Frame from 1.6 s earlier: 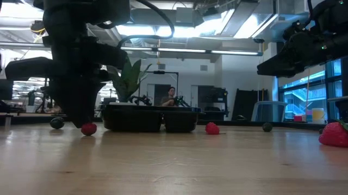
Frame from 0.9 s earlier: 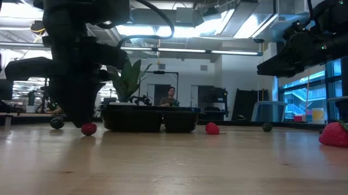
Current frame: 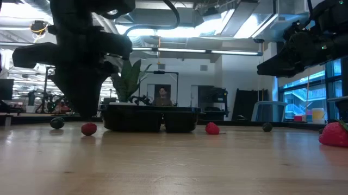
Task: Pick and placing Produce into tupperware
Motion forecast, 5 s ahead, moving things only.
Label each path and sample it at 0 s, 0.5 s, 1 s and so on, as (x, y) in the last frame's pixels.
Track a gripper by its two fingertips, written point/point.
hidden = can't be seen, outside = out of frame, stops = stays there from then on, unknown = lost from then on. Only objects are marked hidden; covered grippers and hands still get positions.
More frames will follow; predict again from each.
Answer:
dark red berry: (89, 129) (90, 129) (92, 129) (94, 128) (116, 111) (138, 94) hidden hidden hidden hidden hidden
robot's left gripper: (93, 114)/(87, 116) (93, 114)/(86, 116) (91, 118)/(84, 120) (88, 119)/(87, 119) (93, 100)/(93, 100) (128, 90)/(128, 90) (132, 102)/(132, 102) (129, 110)/(129, 110) (130, 110)/(129, 110) (131, 110)/(129, 111) (130, 95)/(126, 98)

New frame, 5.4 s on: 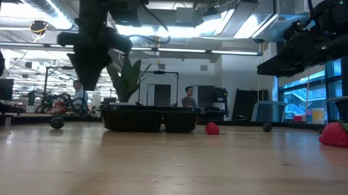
dark blueberry: (57, 123) (57, 123) (57, 123) (57, 123) (60, 118) (76, 94) (122, 77) (139, 96) hidden hidden hidden
robot's left gripper: (91, 90)/(86, 90) (93, 90)/(88, 90) (74, 118)/(69, 121) (70, 129)/(66, 131) (70, 131)/(70, 131) (87, 104)/(87, 104) (136, 75)/(136, 75) (151, 96)/(151, 96) (144, 106)/(144, 106) (144, 106)/(144, 106) (150, 91)/(147, 90)

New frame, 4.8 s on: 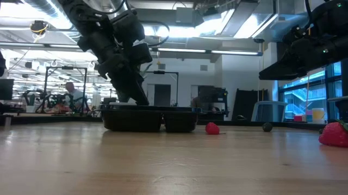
dark blueberry: hidden hidden hidden hidden hidden hidden hidden (202, 128) (202, 128) (202, 118) (201, 94)
robot's left gripper: (147, 105)/(145, 105) (145, 69)/(142, 67) (128, 65)/(124, 63) (121, 74)/(117, 71) (121, 76)/(117, 74) (120, 77)/(117, 75) (120, 77)/(116, 75) (120, 78)/(116, 76) (118, 81)/(115, 80) stops
robot's right gripper: (259, 75)/(259, 78) (258, 66)/(256, 71) (254, 34)/(248, 42) (226, 61)/(223, 67) (215, 98)/(213, 101) (213, 117)/(210, 118) (209, 124)/(207, 124) (204, 133)/(202, 131) (202, 138)/(201, 137) (202, 137)/(202, 137) (212, 121)/(212, 121)

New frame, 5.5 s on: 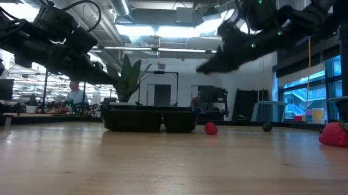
dark blueberry: (201, 69) (170, 52) (145, 84) hidden hidden hidden hidden hidden hidden hidden hidden
robot's left gripper: (118, 83)/(114, 81) (118, 83)/(114, 81) (117, 85)/(113, 84) (116, 87)/(112, 86) (116, 87)/(112, 86) (116, 87)/(112, 86) (115, 90)/(111, 88) (115, 89)/(111, 87) (116, 91)/(115, 91) stops
robot's right gripper: (195, 70)/(195, 70) (163, 55)/(164, 56) (135, 93)/(136, 93) (128, 107)/(129, 106) (128, 108)/(130, 107) (129, 107)/(134, 106) (164, 92)/(164, 92) (197, 73)/(197, 73) (199, 72)/(202, 73) (198, 72)/(202, 73) (200, 77)/(202, 78)

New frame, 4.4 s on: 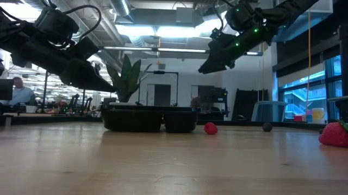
red raspberry: (211, 128) (211, 128) (211, 128) (211, 128) (211, 128) (211, 128) (210, 128) (204, 114) (190, 89) (180, 98) hidden
robot's right gripper: (198, 72)/(202, 73) (199, 75)/(202, 76) (213, 76)/(209, 81) (216, 88)/(212, 91) (211, 113)/(208, 113) (212, 136)/(209, 134) (211, 138)/(209, 137) (206, 129)/(205, 129) (185, 83)/(184, 84) (179, 103)/(179, 103) (181, 116)/(180, 115)

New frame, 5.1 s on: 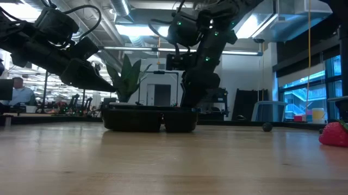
dark blueberry: (267, 127) (267, 127) (267, 127) (267, 127) (267, 127) (267, 127) (268, 127) (269, 127) (268, 126) (262, 122) (257, 119)
robot's right gripper: (181, 116)/(181, 115) (223, 85)/(222, 86) (245, 71)/(244, 74) (262, 106)/(262, 106) (264, 111)/(264, 111) (259, 110)/(259, 110) (263, 124)/(262, 121) (265, 131)/(266, 128) (268, 133)/(270, 131) (270, 135)/(270, 134) (245, 119)/(246, 119)

